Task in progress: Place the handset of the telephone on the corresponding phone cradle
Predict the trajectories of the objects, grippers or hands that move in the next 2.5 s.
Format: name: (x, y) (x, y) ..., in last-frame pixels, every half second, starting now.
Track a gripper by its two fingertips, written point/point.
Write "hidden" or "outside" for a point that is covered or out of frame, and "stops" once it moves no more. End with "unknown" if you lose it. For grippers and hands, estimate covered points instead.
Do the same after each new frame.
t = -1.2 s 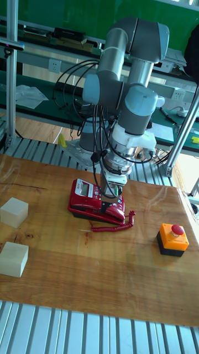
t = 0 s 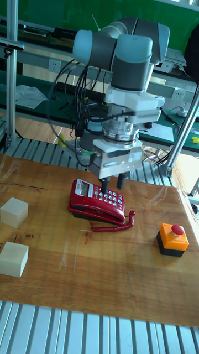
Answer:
robot gripper: (104, 193)/(119, 189) (93, 198)/(103, 196) (83, 203)/(86, 204) (84, 204)/(87, 205) (85, 204)/(89, 205) (85, 205)/(89, 206)

